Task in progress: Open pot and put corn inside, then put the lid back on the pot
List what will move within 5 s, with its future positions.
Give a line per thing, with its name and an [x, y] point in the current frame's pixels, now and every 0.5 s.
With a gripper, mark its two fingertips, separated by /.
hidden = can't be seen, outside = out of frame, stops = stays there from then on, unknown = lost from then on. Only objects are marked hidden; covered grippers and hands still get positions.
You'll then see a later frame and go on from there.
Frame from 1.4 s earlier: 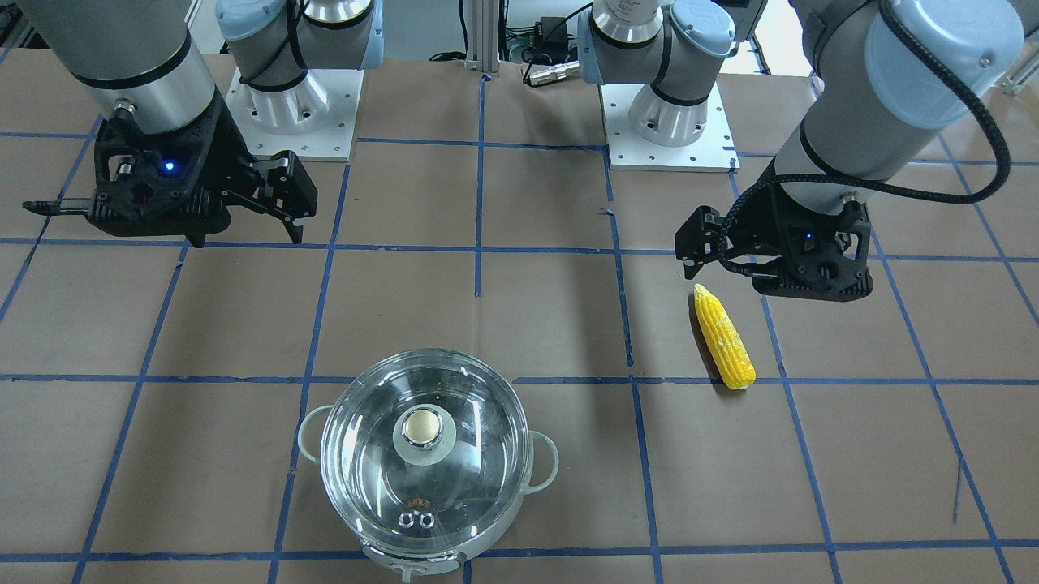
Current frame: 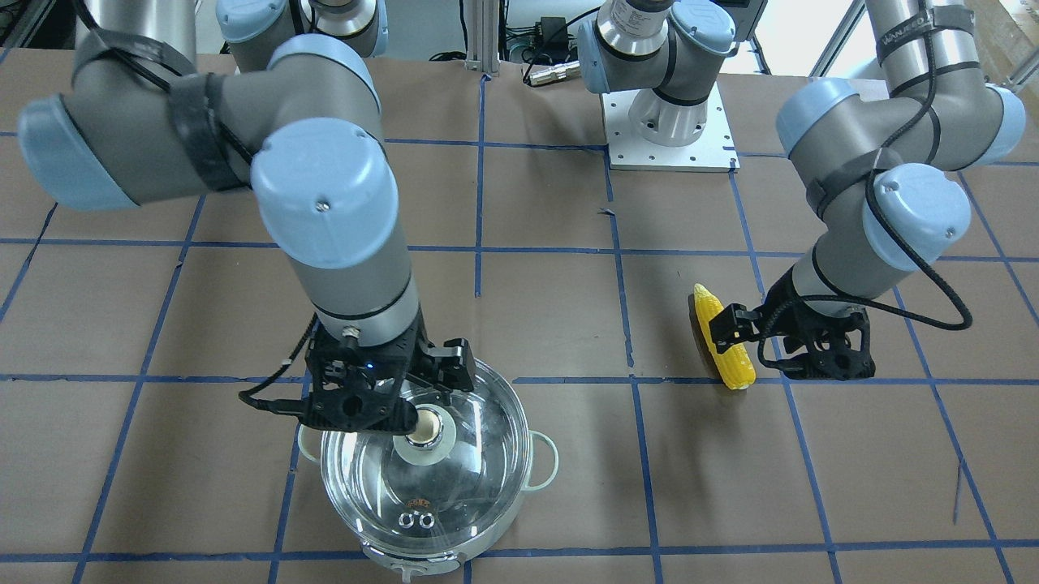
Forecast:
glass pot lid with knob: [425, 449] [425, 449] [425, 449] [424, 451] [401, 454] [323, 453] [190, 459] [127, 452] [110, 443] stops
yellow corn cob: [722, 337] [722, 337] [722, 337] [722, 337] [722, 337] [723, 339] [728, 348] [711, 338] [631, 335] [521, 368] [450, 421]
robot's left gripper: [791, 347]/[731, 350] [790, 342]/[738, 353] [767, 346]/[717, 361] [757, 342]/[709, 356] [751, 341]/[703, 354] [749, 348]/[707, 359] [741, 364]/[722, 369] [737, 364]/[721, 367] [654, 357]/[636, 360] [529, 377]/[509, 380] [454, 440]/[435, 442]
robot's right gripper: [460, 402]/[382, 398] [472, 422]/[403, 418] [461, 428]/[398, 423] [442, 433]/[401, 430] [434, 430]/[391, 427] [346, 435]/[301, 433] [203, 444]/[156, 448] [133, 436]/[89, 443] [116, 430]/[73, 437] stops

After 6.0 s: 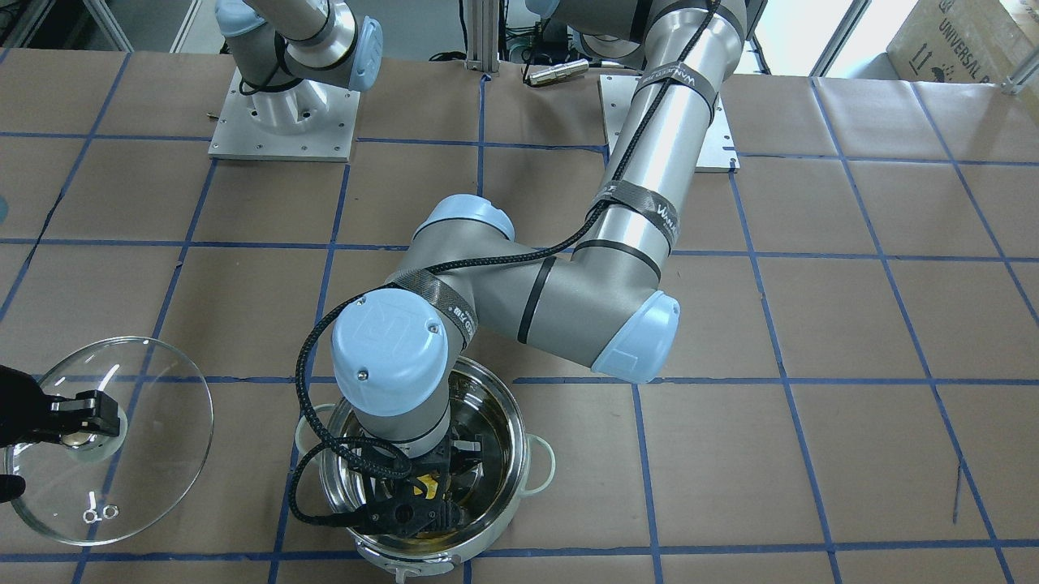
glass pot lid with knob: [109, 440] [102, 436] [130, 433] [245, 434] [360, 435] [384, 440] [408, 445] [423, 448] stops
robot's left gripper: [444, 477]/[410, 480] [478, 478]/[402, 481] [542, 471]/[460, 469] [639, 398]/[555, 395] [711, 320]/[630, 317] [712, 276]/[634, 272] [716, 264]/[641, 261] [711, 263]/[636, 258] [709, 262]/[636, 257] [711, 260]/[637, 255] [723, 249]/[648, 246]
robot's right gripper: [118, 427]/[75, 434] [117, 428]/[74, 436] [123, 406]/[75, 413] [253, 391]/[205, 396] [387, 413]/[342, 412] [447, 422]/[405, 418] [445, 427]/[403, 423] [445, 433]/[404, 429] [445, 434]/[404, 431] [450, 433]/[395, 428] [416, 400]/[333, 399]

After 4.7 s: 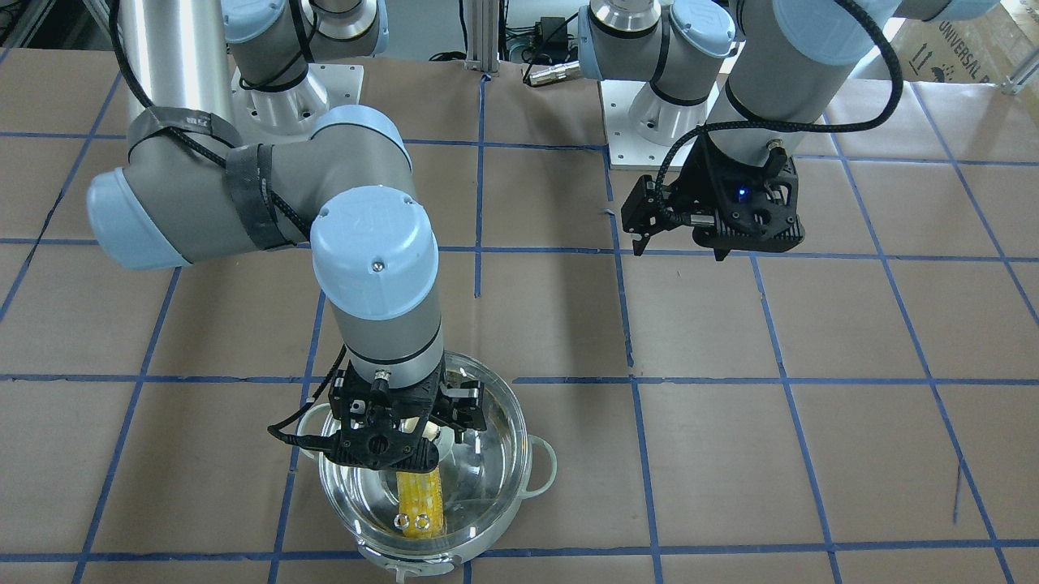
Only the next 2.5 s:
robot's left gripper: [713, 256]/[639, 251] [725, 241]/[651, 239] [727, 225]/[655, 224] [745, 227]/[671, 228] [751, 211]/[675, 212] [751, 210]/[675, 211]
robot's right gripper: [454, 430]/[377, 424] [366, 354]/[279, 358] [301, 243]/[213, 251] [306, 228]/[221, 237] [303, 238]/[216, 246] [295, 245]/[208, 253]

